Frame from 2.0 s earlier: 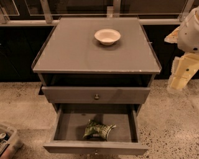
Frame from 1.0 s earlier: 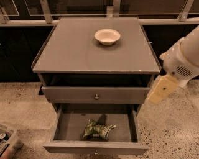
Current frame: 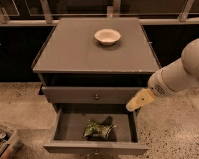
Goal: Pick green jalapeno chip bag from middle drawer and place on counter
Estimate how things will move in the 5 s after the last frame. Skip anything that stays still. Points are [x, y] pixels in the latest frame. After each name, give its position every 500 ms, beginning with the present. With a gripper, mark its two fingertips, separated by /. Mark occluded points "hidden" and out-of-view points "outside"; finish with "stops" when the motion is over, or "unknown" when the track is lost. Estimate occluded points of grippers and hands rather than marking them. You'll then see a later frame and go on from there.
robot gripper with yellow fingers: [128, 108]/[153, 78] [123, 118]/[148, 92] [118, 128]/[143, 106] [116, 131]/[140, 111] [113, 135]/[137, 115] [108, 138]/[131, 120] [98, 143]/[120, 124] [96, 142]/[118, 123] [98, 139]/[120, 124] [98, 136]/[120, 124] [96, 135]/[117, 123]

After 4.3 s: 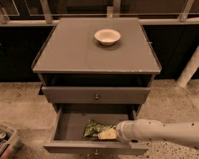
green jalapeno chip bag: [98, 130] [98, 130] [98, 130] [98, 130] [97, 130] [96, 129] [95, 128] [94, 128] [91, 128] [87, 129] [87, 130]
robot gripper with yellow fingers: [99, 136]/[120, 124] [97, 135]/[118, 123] [95, 134]/[116, 123] [92, 134]/[113, 124] [88, 135]/[109, 125] [86, 136]/[108, 126] [84, 137]/[106, 127] [83, 138]/[104, 128] [85, 136]/[100, 128] [88, 134]/[95, 129] [90, 133]/[92, 130]

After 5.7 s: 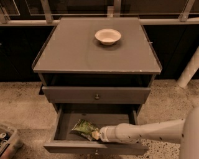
green jalapeno chip bag: [87, 130] [89, 125] [97, 125] [97, 124] [98, 124] [101, 120] [105, 117] [106, 112] [108, 101] [109, 95] [110, 88]
robot gripper with yellow fingers: [90, 133]/[92, 130] [95, 128]/[96, 125] [104, 128]/[106, 125] [105, 128]/[106, 124] [105, 127]/[107, 124] [110, 125]/[112, 121] [114, 122]/[116, 118] [116, 117]/[118, 113] [119, 107]/[122, 103] [120, 102]/[123, 97] [122, 96]/[124, 91]

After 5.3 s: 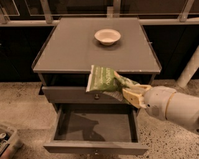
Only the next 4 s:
green jalapeno chip bag: [111, 84] [110, 73] [107, 62] [105, 55] [106, 52] [107, 50] [106, 52] [106, 55] [109, 58]
robot gripper with yellow fingers: [123, 92]/[125, 87] [121, 80]/[124, 76] [118, 68]/[121, 64] [116, 60]/[119, 56] [117, 56]/[119, 52] [117, 54]/[119, 50] [116, 54]/[120, 50] [113, 56]/[124, 48] [106, 61]/[134, 46]

